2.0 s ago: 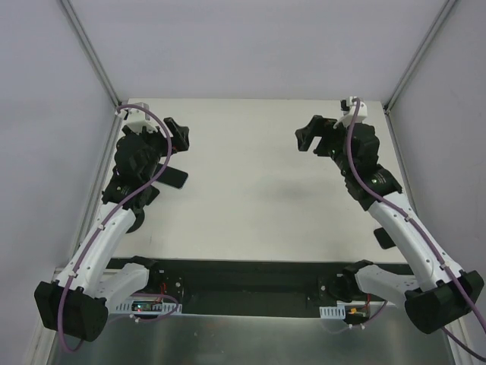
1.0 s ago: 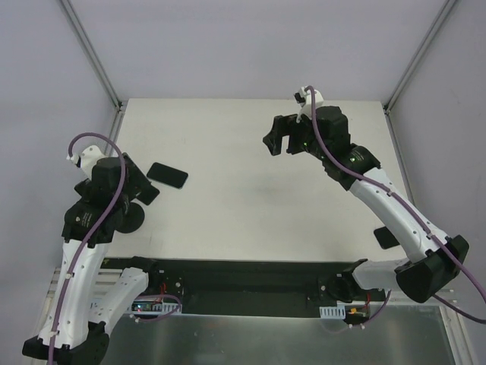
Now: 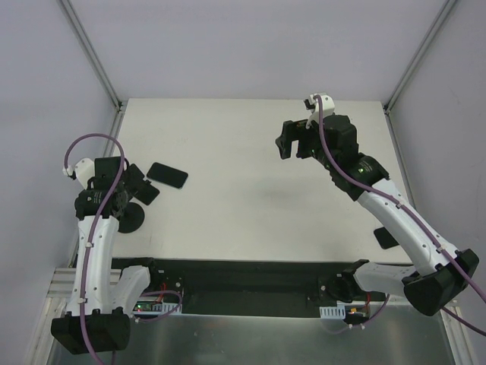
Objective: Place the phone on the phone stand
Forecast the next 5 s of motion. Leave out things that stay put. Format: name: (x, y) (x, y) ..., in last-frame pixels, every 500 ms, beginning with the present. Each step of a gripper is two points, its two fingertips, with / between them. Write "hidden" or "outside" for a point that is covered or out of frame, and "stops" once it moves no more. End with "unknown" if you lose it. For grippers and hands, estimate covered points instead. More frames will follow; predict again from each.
black round-base phone stand: (125, 210) (125, 210) (121, 205) (146, 180) (204, 156) (234, 159) (236, 164) stops
robot's left gripper: (108, 208)/(117, 199) (108, 210)/(113, 205) (106, 209)/(107, 208) (116, 179)/(117, 177) (198, 143)/(200, 143) (221, 148)/(222, 148) (225, 155)/(229, 155) (221, 151)/(247, 151) (232, 152)/(255, 157) (252, 167)/(275, 181) (253, 168)/(276, 184)
robot's right gripper: (278, 140)/(305, 133) (280, 139)/(307, 133) (280, 140)/(307, 133) (286, 137)/(314, 132) (300, 137)/(328, 134) (300, 139)/(327, 137) (287, 138)/(313, 140) (310, 165)/(335, 172) (379, 203)/(396, 225) (391, 216)/(406, 238) (391, 219)/(405, 242)

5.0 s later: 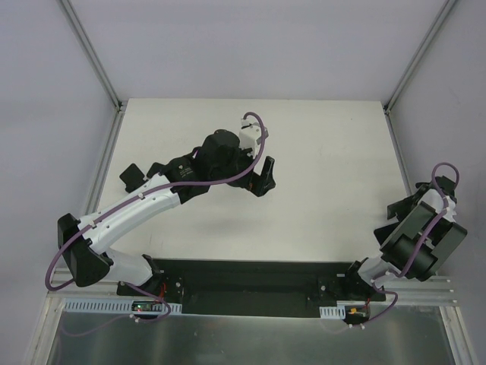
black smartphone: (397, 234) (397, 234) (396, 234) (385, 226) (352, 198) (310, 185) (270, 184) (261, 179) (261, 180) (268, 188) (264, 201)
robot's left gripper: (253, 168)/(276, 184) (253, 168)/(276, 184) (252, 167)/(275, 183) (252, 167)/(275, 183) (251, 166)/(274, 182) (242, 159)/(265, 169) (245, 160)/(265, 169) (256, 169)/(264, 172) (261, 175)/(262, 175) (269, 180)/(270, 181) (265, 194)/(265, 195)
robot's right gripper: (391, 219)/(405, 242) (389, 224)/(401, 247) (390, 228)/(399, 244) (380, 222)/(392, 237) (349, 194)/(365, 204) (287, 185)/(303, 185) (248, 191)/(264, 185) (251, 185)/(268, 178) (248, 191)/(270, 180) (256, 203)/(272, 186) (260, 218)/(264, 203)

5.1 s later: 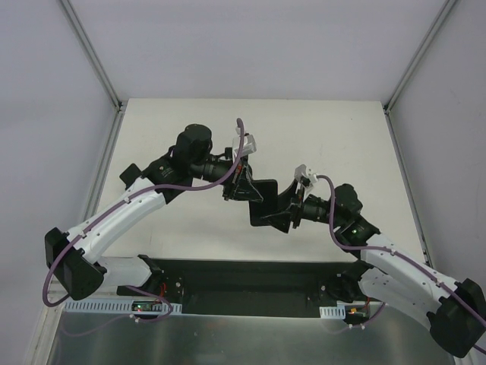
black round-base phone stand: (237, 165) (237, 165) (237, 165) (237, 165) (237, 165) (237, 165) (237, 165) (236, 165) (227, 180) (230, 189) (230, 192)
black smartphone: (264, 203) (263, 206) (262, 207) (253, 196) (187, 155) (183, 154) (187, 154) (201, 159) (227, 176) (246, 187) (249, 185)
robot's left gripper: (265, 197)/(265, 198) (266, 197)/(266, 204) (268, 197)/(268, 200) (258, 185)/(258, 186) (182, 145)/(184, 145) (179, 144)/(181, 144) (184, 144)/(185, 144) (199, 149)/(200, 149) (226, 167)/(227, 168) (257, 188)/(257, 189) (257, 185)/(257, 186)
robot's right gripper: (259, 217)/(262, 205) (254, 216)/(254, 215) (253, 218)/(253, 217) (252, 211)/(263, 195) (249, 149)/(273, 147) (236, 158)/(256, 154) (243, 154)/(251, 153) (245, 152)/(248, 152) (235, 165)/(237, 163) (232, 175)/(233, 174) (233, 177)/(234, 175)

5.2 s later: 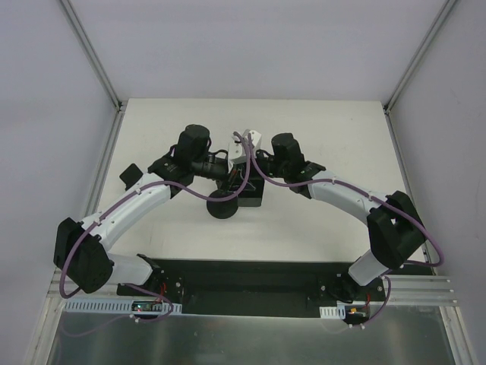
black round-base phone stand: (231, 193) (231, 193) (232, 194) (232, 195) (234, 189) (237, 180) (238, 178) (231, 173) (229, 171) (232, 174) (232, 174)
black smartphone: (250, 184) (247, 181) (243, 181) (242, 181) (240, 178) (238, 170) (240, 168) (235, 164) stops
robot's left gripper: (256, 185)/(256, 186) (253, 181)/(253, 182) (248, 179)/(248, 180) (246, 178)/(246, 179) (243, 171)/(244, 172) (240, 164)/(241, 165) (247, 164)/(248, 165) (233, 150)/(234, 151) (239, 158)/(239, 159) (239, 155)/(241, 156) (209, 137)/(232, 148)
robot's right gripper: (233, 177)/(234, 176) (234, 177)/(235, 175) (235, 179)/(236, 178) (237, 180)/(237, 179) (242, 173)/(243, 171) (251, 168)/(252, 167) (259, 171)/(261, 171) (245, 173)/(251, 173) (258, 162)/(273, 156) (247, 172)/(260, 162) (244, 172)/(263, 158)

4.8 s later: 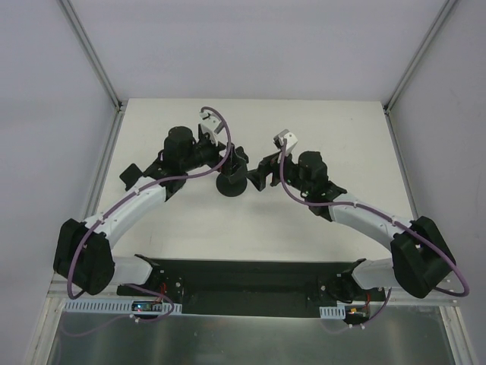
black round-base phone stand: (232, 174) (232, 174) (232, 174) (232, 174) (232, 174) (233, 174) (251, 174) (293, 181) (343, 191) (388, 201) (398, 208)
robot's left gripper: (227, 146)/(246, 159) (168, 127)/(198, 131) (164, 132)/(195, 134) (166, 133)/(197, 135) (166, 133)/(196, 135) (166, 133)/(197, 135) (166, 133)/(196, 134) (168, 133)/(198, 135) (171, 133)/(200, 136) (174, 134)/(203, 137) (178, 136)/(207, 139)
robot's right gripper: (245, 172)/(263, 159) (232, 152)/(254, 137) (217, 157)/(238, 140) (219, 162)/(238, 148) (220, 160)/(238, 148) (221, 157)/(240, 148) (231, 155)/(251, 148) (296, 146)/(318, 151) (364, 164)/(382, 181) (409, 175)/(417, 199) (413, 178)/(421, 201)

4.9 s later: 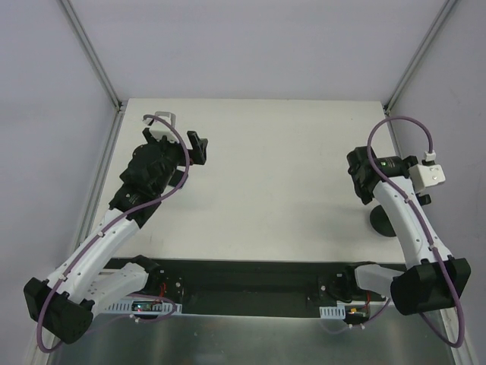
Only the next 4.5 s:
black round-base phone stand: (399, 211) (387, 191) (381, 180) (381, 187) stops
robot's left gripper: (178, 136)/(206, 138) (180, 137)/(208, 139) (180, 137)/(208, 140) (182, 137)/(210, 140) (182, 138)/(210, 141) (179, 137)/(207, 141) (181, 137)/(209, 141) (165, 147)/(192, 140) (159, 171)/(174, 150) (165, 185)/(177, 165)
robot's right gripper: (414, 179)/(422, 202) (402, 162)/(408, 183) (397, 148)/(401, 170) (395, 158)/(400, 179) (399, 147)/(408, 175) (370, 124)/(393, 145) (278, 121)/(297, 127) (235, 149)/(255, 145) (266, 144)/(288, 141) (271, 140)/(291, 139)

